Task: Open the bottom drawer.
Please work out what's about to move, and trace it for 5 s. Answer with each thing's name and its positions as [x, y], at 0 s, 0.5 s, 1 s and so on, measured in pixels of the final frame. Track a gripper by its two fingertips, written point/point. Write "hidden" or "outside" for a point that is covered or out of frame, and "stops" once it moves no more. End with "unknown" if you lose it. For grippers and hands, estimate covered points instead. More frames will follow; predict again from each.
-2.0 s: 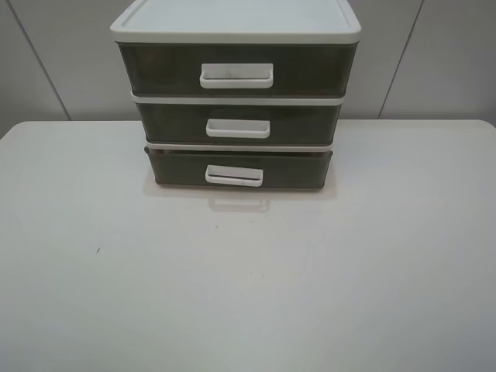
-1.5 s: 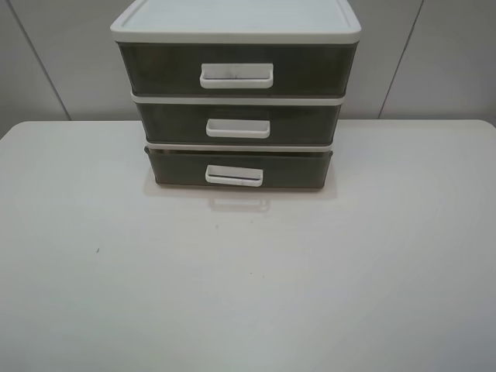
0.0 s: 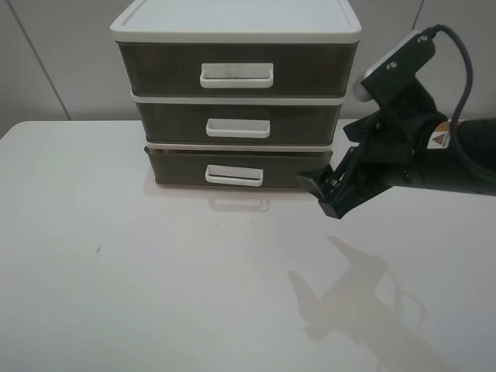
black robot gripper: [297, 177]/[300, 174] [278, 195]/[281, 173] [259, 212]/[262, 172] [243, 226]/[247, 173] [244, 228]/[247, 175] [240, 228]/[244, 175] [242, 228]/[245, 176] [242, 227]/[245, 176] [245, 220]/[246, 176] [246, 198]/[246, 180] [245, 189]/[245, 183]

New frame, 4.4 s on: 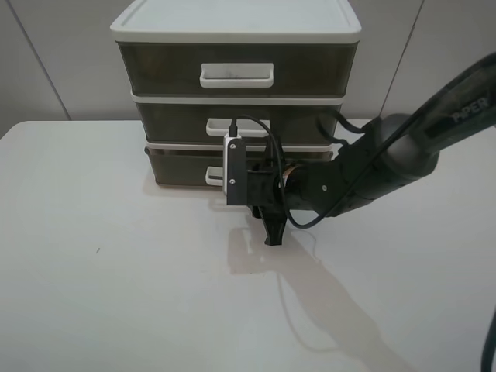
translucent brown drawer with white handle: [239, 167] [239, 168] [238, 172] [237, 175] [237, 184] [235, 191] [235, 199] [234, 204] stops
black robot gripper: [246, 202]/[246, 179] [246, 187]/[246, 182] [244, 194]/[244, 189] [244, 202]/[244, 197] [248, 219]/[248, 214] [243, 235]/[243, 229] [244, 250]/[244, 244] [240, 261]/[240, 255] [242, 271]/[241, 252] [248, 287]/[246, 237] [259, 251]/[261, 229]

